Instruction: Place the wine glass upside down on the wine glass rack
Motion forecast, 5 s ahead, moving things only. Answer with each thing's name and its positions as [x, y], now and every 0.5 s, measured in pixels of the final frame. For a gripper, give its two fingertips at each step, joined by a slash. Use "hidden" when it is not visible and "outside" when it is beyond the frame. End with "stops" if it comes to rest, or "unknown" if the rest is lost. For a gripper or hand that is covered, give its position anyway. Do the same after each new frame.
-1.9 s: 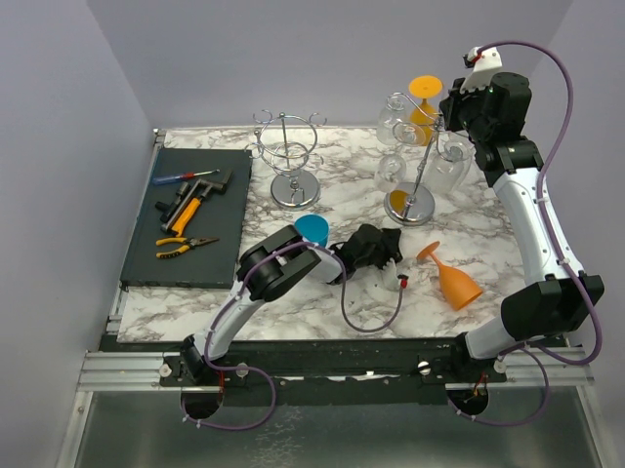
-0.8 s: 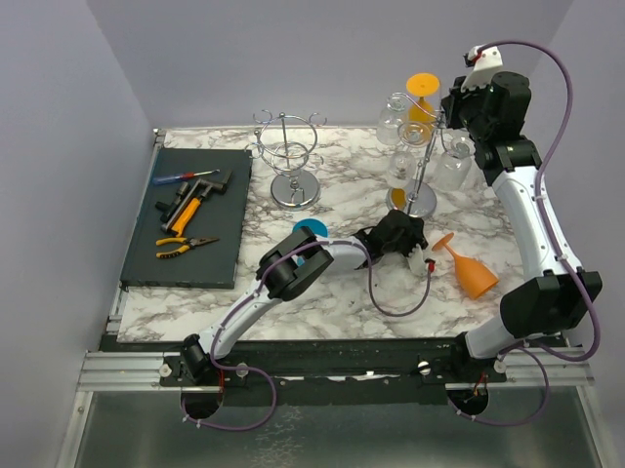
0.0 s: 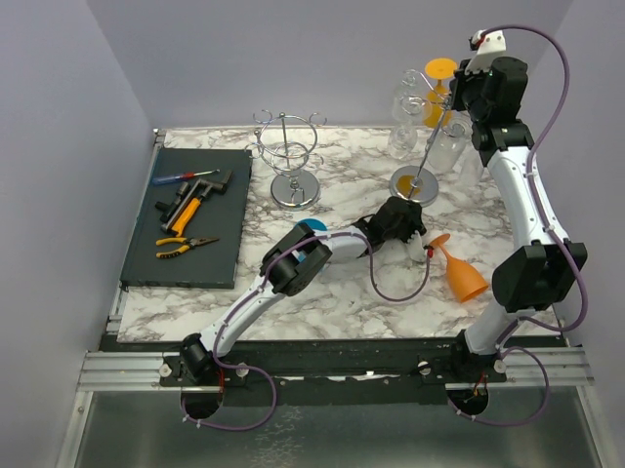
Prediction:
orange wine glass: [460, 271] [461, 270] [461, 270] [461, 270] [461, 270] [461, 270] [461, 270] [461, 270] [461, 270] [461, 270] [467, 258]
robot's left gripper: [416, 207]/[415, 209] [407, 204]/[401, 212] [409, 213]/[398, 228] [429, 213]/[418, 228] [426, 210]/[413, 226] [389, 204]/[384, 229] [323, 199]/[337, 236] [315, 205]/[332, 243] [318, 215]/[331, 253] [325, 221]/[335, 258] [325, 223]/[334, 260]
robot's right gripper: [455, 82]/[455, 82] [454, 82]/[454, 82] [449, 85]/[457, 84] [450, 80]/[471, 78] [460, 79]/[493, 80] [402, 172]/[434, 170] [398, 247]/[432, 251] [406, 250]/[440, 256] [419, 240]/[439, 248] [424, 243]/[438, 250] [429, 243]/[436, 247]

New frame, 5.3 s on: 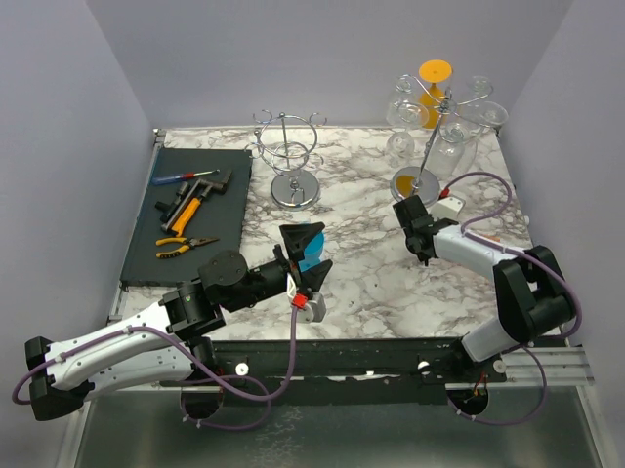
orange wine glass: [472, 248] [429, 225] [353, 155] [348, 109] [333, 109] [331, 109] [326, 128] [324, 144] [320, 143] [319, 139] [319, 137]
robot's left gripper: [326, 228]/[333, 263] [325, 222]/[333, 259] [272, 135]/[311, 181] [275, 127]/[308, 173] [283, 136]/[312, 181] [287, 141]/[313, 186] [290, 146]/[315, 190] [293, 150]/[316, 194] [296, 151]/[318, 195] [299, 151]/[320, 195] [293, 140]/[321, 187]
robot's right gripper: [432, 244]/[432, 244] [382, 241]/[382, 241] [331, 169]/[331, 169] [332, 117]/[332, 117] [320, 111]/[320, 111] [317, 112]/[317, 112] [314, 124]/[314, 124] [309, 120]/[318, 132] [309, 111]/[321, 124] [309, 146]/[326, 156] [293, 224]/[319, 221]

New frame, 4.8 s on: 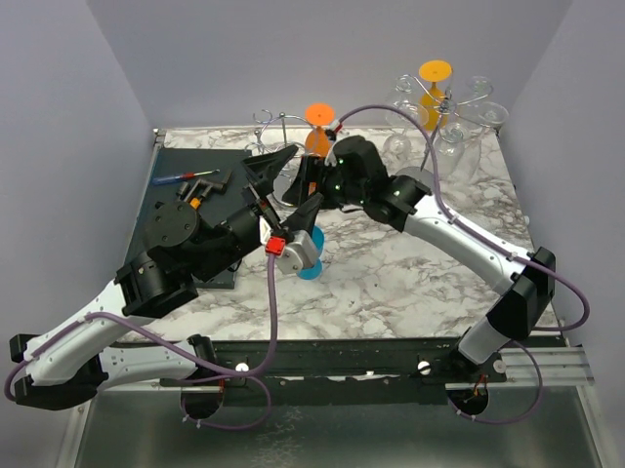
blue wine glass: [308, 250] [308, 250] [307, 250] [323, 243] [342, 215] [344, 208] [341, 210] [314, 212] [241, 195] [230, 179] [237, 175]
robot's left gripper: [298, 148]/[322, 195] [290, 147]/[315, 186] [276, 177]/[294, 204] [276, 196]/[295, 224] [281, 197]/[307, 224] [293, 208]/[311, 227] [302, 203]/[304, 204] [281, 182]/[282, 183] [232, 167]/[232, 167] [224, 142]/[224, 143] [238, 140]/[238, 141]
robot's right gripper: [286, 196]/[310, 197] [308, 226]/[333, 222] [318, 241]/[327, 238] [348, 230]/[348, 230] [376, 209]/[376, 209] [382, 204]/[382, 204] [376, 206]/[376, 206] [358, 228]/[385, 213] [353, 235]/[385, 225] [353, 239]/[383, 231] [353, 240]/[383, 233]

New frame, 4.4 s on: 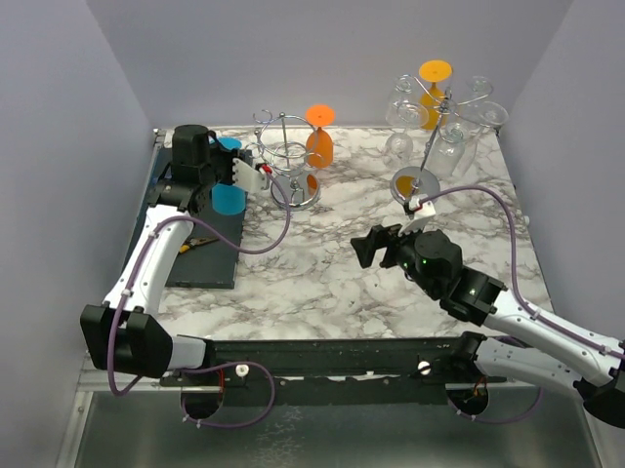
blue wine glass: [228, 179] [236, 176] [243, 173] [248, 172] [245, 176] [244, 184] [251, 182] [252, 180] [242, 179] [241, 181] [248, 175]
robot's left gripper: [220, 146]/[220, 147] [237, 141]/[237, 142] [242, 137]/[242, 138] [248, 139]/[248, 140] [242, 144]/[242, 145] [243, 152]/[243, 153] [257, 149]/[257, 149] [255, 147]/[255, 148] [239, 146]/[239, 147] [243, 149]/[243, 150] [249, 141]/[249, 143]
robot's right gripper: [353, 238]/[384, 230] [353, 241]/[383, 233] [353, 239]/[384, 232] [356, 237]/[386, 231] [356, 236]/[387, 229] [359, 236]/[390, 229] [361, 235]/[392, 229] stops

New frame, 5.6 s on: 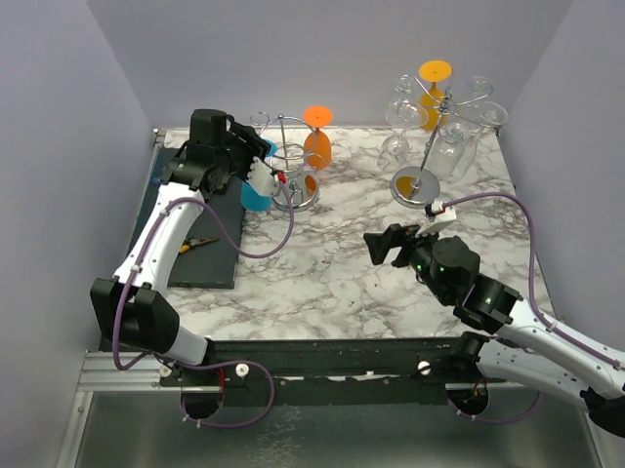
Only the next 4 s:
robot's left gripper: [254, 130]/[247, 150] [248, 120]/[242, 157] [225, 128]/[248, 166] [218, 212]/[250, 227] [204, 221]/[237, 224] [207, 219]/[237, 218] [206, 215]/[236, 215] [204, 218]/[235, 219] [203, 214]/[234, 213]
robot's right gripper: [366, 232]/[398, 228] [366, 234]/[399, 229] [367, 227]/[402, 223] [409, 227]/[441, 234] [445, 219]/[476, 234] [455, 219]/[485, 233] [458, 213]/[488, 225] [447, 218]/[477, 226] [448, 212]/[478, 220]

